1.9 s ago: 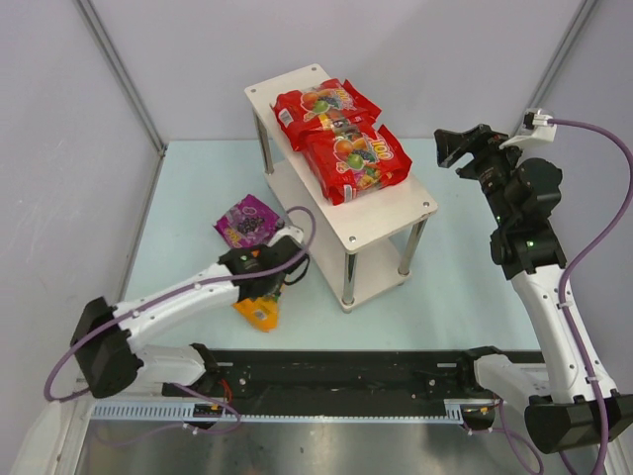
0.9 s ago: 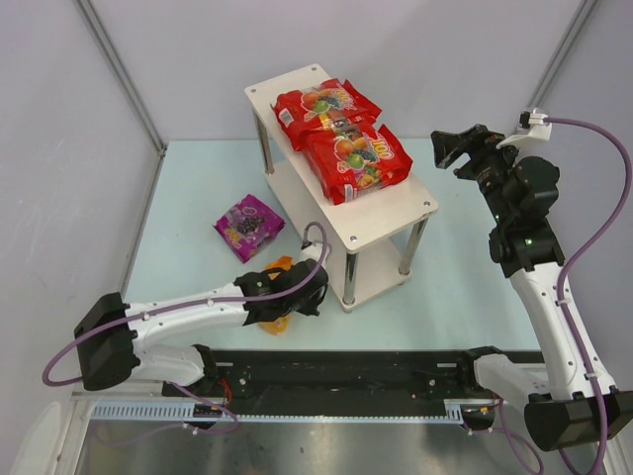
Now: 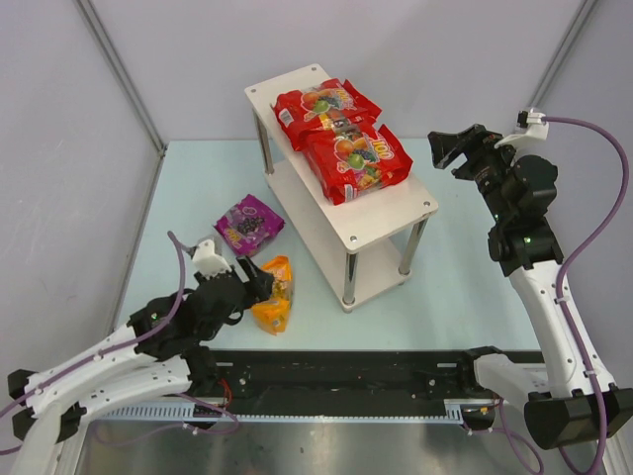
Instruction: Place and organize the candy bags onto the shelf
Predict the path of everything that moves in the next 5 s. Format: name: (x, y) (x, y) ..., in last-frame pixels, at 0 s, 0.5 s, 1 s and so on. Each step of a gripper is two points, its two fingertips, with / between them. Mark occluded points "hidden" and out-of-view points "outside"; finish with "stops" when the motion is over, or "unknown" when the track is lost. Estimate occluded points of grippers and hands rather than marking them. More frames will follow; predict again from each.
orange candy bag: (274, 295) (274, 295) (280, 295) (295, 299) (299, 299) (299, 299) (300, 300) (293, 300) (280, 301) (273, 302) (275, 303)
robot's left gripper: (244, 284)/(271, 275) (211, 307)/(237, 289) (223, 301)/(250, 286) (246, 286)/(273, 275) (252, 282)/(278, 273) (261, 302)/(283, 291) (273, 303)/(288, 294) (276, 296)/(276, 296) (259, 285)/(263, 284) (262, 267)/(268, 266) (275, 292)/(275, 292)

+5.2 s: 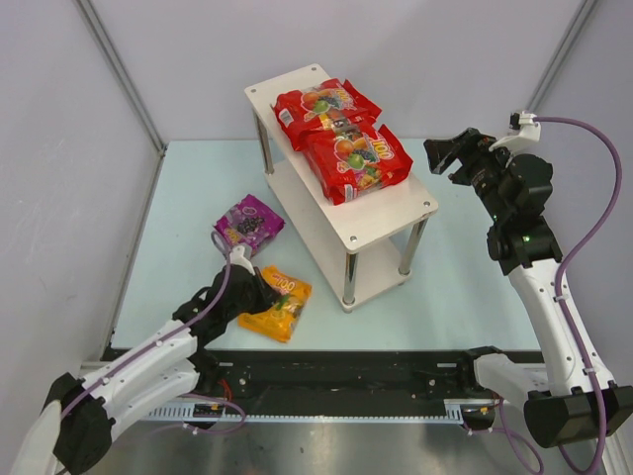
orange candy bag: (276, 304) (276, 304) (276, 304) (277, 303) (279, 299) (261, 276) (280, 244) (299, 218) (312, 205) (313, 191) (311, 188)
robot's left gripper: (279, 295)/(279, 295) (270, 285)/(281, 283) (237, 308)/(263, 293) (239, 314)/(263, 300) (254, 296)/(254, 296) (254, 263)/(254, 263) (269, 232)/(269, 232) (291, 196)/(291, 196) (303, 190)/(303, 190) (305, 169)/(305, 169) (301, 168)/(301, 168)

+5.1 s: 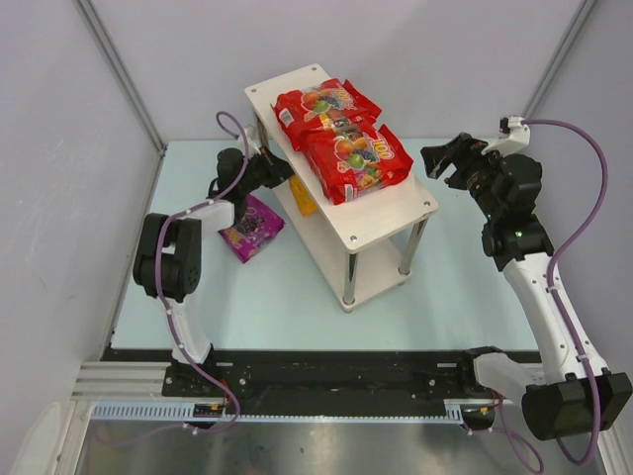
purple candy bag: (249, 228) (249, 228) (249, 228) (249, 228) (249, 228) (249, 228) (249, 228) (249, 228) (250, 227) (248, 234) (261, 262)
robot's left gripper: (299, 167)/(299, 167) (292, 171)/(292, 171) (290, 171)/(290, 171) (285, 172)/(292, 170) (269, 173)/(282, 167) (237, 189)/(256, 176) (211, 252)/(234, 233) (217, 261)/(240, 241) (225, 251)/(242, 237) (234, 240)/(234, 240) (250, 264)/(250, 264)

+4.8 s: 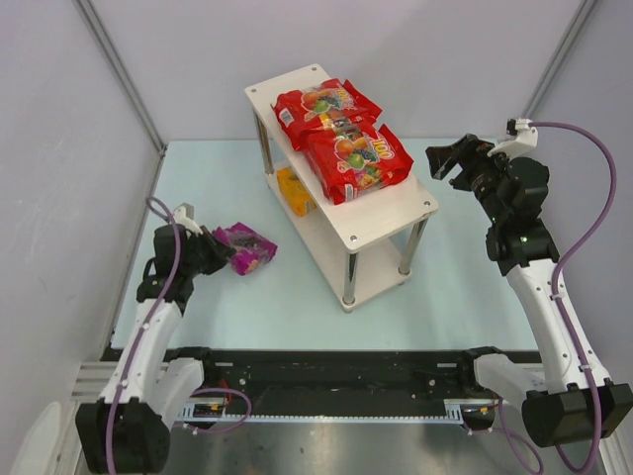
purple candy bag: (245, 247) (288, 287) (285, 293) (285, 293) (285, 293) (284, 289) (281, 278) (267, 260) (250, 268) (265, 268) (282, 280)
robot's left gripper: (235, 250)/(235, 250) (255, 286)/(268, 283) (224, 271)/(249, 254) (240, 294)/(263, 278) (252, 303)/(272, 288) (262, 305)/(278, 292) (272, 283)/(272, 283) (249, 259)/(249, 259) (240, 265)/(240, 265) (257, 268)/(257, 268) (238, 237)/(264, 262)

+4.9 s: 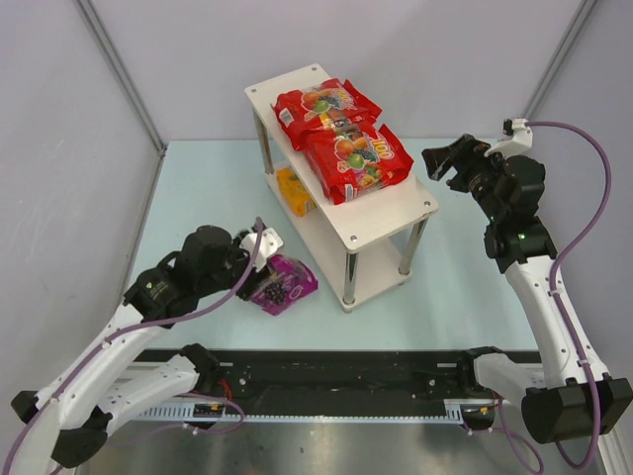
purple candy bag: (281, 283) (285, 271) (286, 266) (287, 265) (278, 268) (291, 264) (310, 254) (324, 248) (334, 245) stops
robot's left gripper: (256, 260)/(268, 276) (221, 228)/(259, 237) (252, 294)/(278, 275) (267, 289)/(280, 276) (274, 275)/(274, 275) (283, 266)/(283, 266) (307, 256)/(307, 256) (327, 243)/(327, 243) (325, 240)/(328, 245) (295, 236)/(314, 243) (303, 263)/(327, 255)

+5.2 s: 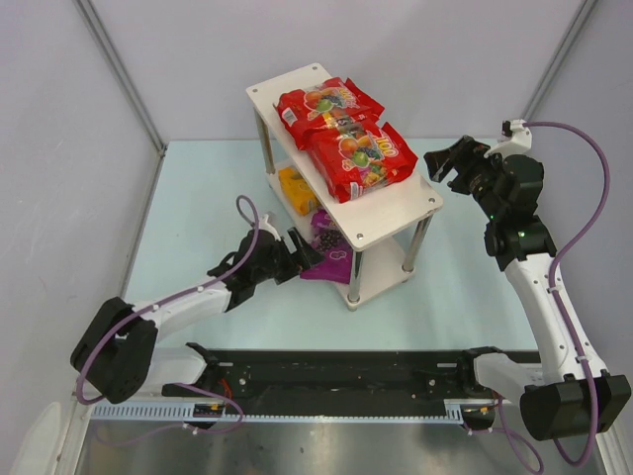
robot's left gripper: (303, 269)/(324, 257) (320, 262)/(320, 262) (323, 262)/(323, 262) (314, 268)/(319, 271) (268, 235)/(295, 236) (298, 296)/(317, 280) (314, 295)/(327, 274) (319, 286)/(326, 275) (320, 276)/(320, 276) (305, 256)/(305, 256) (311, 244)/(311, 244)
robot's right gripper: (428, 154)/(455, 163) (428, 154)/(455, 163) (428, 155)/(456, 163) (428, 155)/(455, 163) (428, 155)/(455, 163) (428, 155)/(456, 163) (429, 154)/(457, 163) (429, 154)/(457, 163) (438, 151)/(467, 161) stops

